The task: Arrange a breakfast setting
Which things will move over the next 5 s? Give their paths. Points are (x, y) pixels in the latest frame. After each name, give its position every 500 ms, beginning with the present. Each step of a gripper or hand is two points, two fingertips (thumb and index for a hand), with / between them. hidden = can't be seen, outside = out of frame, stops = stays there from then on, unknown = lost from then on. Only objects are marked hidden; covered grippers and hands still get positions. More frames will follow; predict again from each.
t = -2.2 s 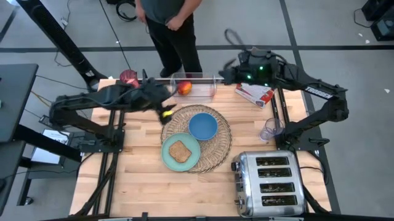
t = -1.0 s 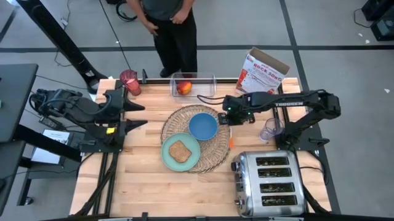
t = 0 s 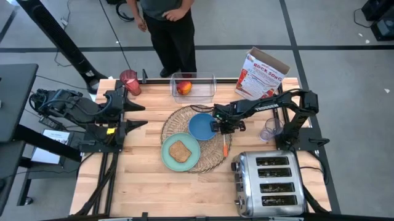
clear plastic container: (193, 87) (193, 87) (193, 87) (193, 87) (193, 87) (193, 87) (193, 87) (193, 87) (193, 87) (188, 88) (184, 88)
hand on the left: (146, 26)/(145, 31) (147, 25)/(145, 30) (156, 24)/(155, 29) (168, 19)/(167, 24) (175, 15)/(173, 20) (177, 15)/(175, 21) (177, 17)/(176, 23) (178, 16)/(176, 20) (178, 14)/(176, 18) (197, 4)/(204, 7) outside
hand on the right: (164, 14)/(166, 19) (170, 17)/(172, 21) (182, 21)/(184, 25) (197, 23)/(199, 27) (204, 23)/(207, 28) (207, 23)/(209, 28) (206, 22)/(208, 27) (205, 22)/(207, 27) (204, 21)/(206, 26) (209, 5)/(201, 9) outside
robot's left gripper: (147, 109)/(148, 122) (147, 109)/(148, 122) (147, 109)/(149, 122) (147, 109)/(149, 121) (146, 101)/(150, 112) (171, 87)/(177, 95) (179, 83)/(186, 87) (178, 87)/(183, 91) (177, 87)/(181, 92) (172, 91)/(176, 96) (170, 92)/(174, 97)
robot's right gripper: (222, 135)/(222, 135) (221, 133)/(222, 133) (221, 132)/(223, 132) (220, 129)/(223, 129) (223, 124)/(225, 122) (222, 98)/(224, 95) (229, 96)/(230, 93) (224, 94)/(226, 91) (227, 75)/(229, 73) (229, 69)/(232, 67) (229, 68)/(232, 66)

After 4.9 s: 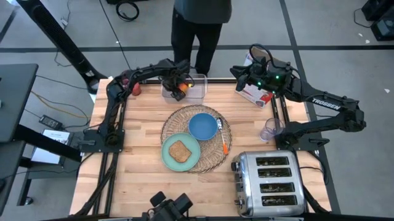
red-yellow apple: (181, 88) (181, 87) (181, 86) (181, 81) (183, 78) (176, 104) (176, 117) stops
hand on the left: outside (184, 31)/(179, 38) (187, 30)/(179, 38) (186, 30)/(178, 38) (186, 31)/(178, 39) (184, 29)/(177, 37) (199, 27)/(196, 37) (202, 28)/(198, 37) (199, 30)/(196, 37) (197, 31)/(193, 36) (192, 30)/(189, 35)
robot's left gripper: (169, 91)/(174, 96) (172, 92)/(175, 95) (172, 91)/(173, 92) (173, 86)/(173, 86) (173, 80)/(173, 81) (169, 107)/(169, 108) (169, 119)/(170, 120) (170, 121)/(171, 122) (169, 120)/(170, 120) (170, 119)/(172, 120) (160, 116)/(165, 120)
robot's right gripper: (229, 68)/(232, 67) (229, 68)/(231, 66) (230, 68)/(232, 65) (233, 67)/(235, 65) (232, 75)/(234, 72) (231, 94)/(232, 90) (231, 103)/(232, 99) (231, 103)/(232, 99) (231, 103)/(232, 99) (231, 104)/(232, 100) (232, 106)/(233, 102)

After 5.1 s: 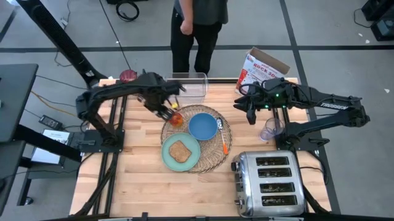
red plastic cup: (130, 82) (130, 82) (130, 82) (127, 81) (137, 80) (159, 95) (173, 107) (182, 111) (185, 109) (187, 107) (187, 106)
hand on the left: (191, 30)/(188, 34) (190, 30)/(187, 34) (191, 31)/(188, 35) (183, 33)/(181, 38) outside outside outside (154, 27)/(148, 30) outside outside (142, 20)/(134, 22)
robot's left gripper: (153, 112)/(159, 115) (133, 77)/(140, 79) (132, 80)/(138, 82) (134, 83)/(134, 83) (146, 84)/(146, 85) (165, 103)/(165, 104) (173, 117)/(172, 118) (175, 118)/(175, 119) (177, 117)/(177, 118) (179, 117)/(179, 117) (180, 115)/(179, 119)
robot's right gripper: (232, 107)/(233, 103) (232, 107)/(233, 103) (227, 109)/(229, 104) (226, 102)/(227, 95) (225, 98)/(230, 86) (201, 107)/(202, 91) (183, 117)/(181, 101) (184, 124)/(180, 110) (186, 127)/(182, 112) (184, 126)/(181, 112) (183, 122)/(181, 109)

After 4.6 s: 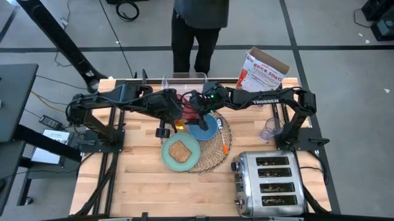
red plastic cup: (187, 106) (187, 106) (199, 93) (218, 88) (224, 83) (223, 83) (222, 81) (221, 79) (220, 77) (217, 79) (219, 83)
hand on the left: outside (142, 20)/(134, 22) (132, 25)/(124, 28) outside outside outside outside outside outside outside outside
robot's left gripper: (179, 117)/(179, 117) (178, 114)/(178, 120) (158, 100)/(161, 109) (182, 94)/(186, 102) (195, 85)/(198, 94) (199, 77)/(202, 89) (206, 82)/(208, 94) (205, 83)/(206, 92) (193, 82)/(195, 90) (190, 91)/(193, 97) (182, 96)/(184, 103)
robot's right gripper: (183, 124)/(181, 111) (183, 121)/(181, 108) (198, 107)/(200, 94) (213, 101)/(218, 90) (215, 97)/(219, 86) (214, 100)/(217, 88) (211, 103)/(213, 90) (207, 105)/(209, 93) (210, 92)/(215, 81) (209, 90)/(218, 82) (211, 92)/(221, 87)

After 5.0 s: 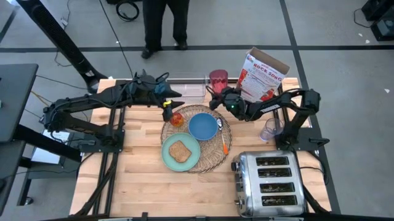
red plastic cup: (219, 83) (223, 83) (220, 87) (218, 91) (217, 89) (219, 84) (218, 89) (213, 99) (207, 105) (204, 107) (201, 109)
robot's left gripper: (182, 96)/(184, 103) (183, 101)/(185, 107) (189, 89)/(190, 95) (201, 88)/(201, 99) (208, 89)/(207, 98) (209, 89)/(207, 98) (199, 81)/(199, 93) (200, 90)/(199, 105) (200, 103)/(199, 111) (197, 111)/(196, 112) (192, 115)/(192, 116)
robot's right gripper: (211, 92)/(221, 87) (215, 91)/(225, 87) (211, 95)/(220, 89) (209, 105)/(214, 96) (207, 102)/(210, 92) (206, 101)/(208, 91) (213, 106)/(214, 95) (216, 120)/(213, 112) (210, 125)/(206, 118) (209, 126)/(205, 118) (208, 126)/(205, 114)

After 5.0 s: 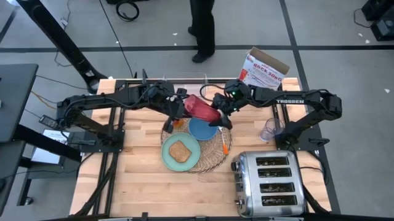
red plastic cup: (201, 109) (193, 110) (187, 109) (187, 107) (186, 107) (186, 105) (187, 104) (193, 100) (208, 93) (220, 89) (221, 89)
robot's left gripper: (192, 115)/(192, 116) (185, 116)/(185, 117) (180, 115)/(180, 116) (180, 115)/(179, 116) (180, 115)/(179, 116) (181, 112)/(181, 113) (180, 113)/(180, 113) (175, 107)/(174, 116) (159, 95)/(162, 104) (163, 90)/(166, 99) (162, 91)/(166, 99)
robot's right gripper: (208, 126)/(205, 114) (205, 123)/(203, 109) (195, 121)/(193, 106) (191, 123)/(188, 110) (190, 123)/(187, 110) (188, 120)/(185, 106) (187, 119)/(184, 106) (193, 114)/(192, 103) (206, 102)/(213, 93) (211, 94)/(223, 90) (213, 93)/(224, 91)

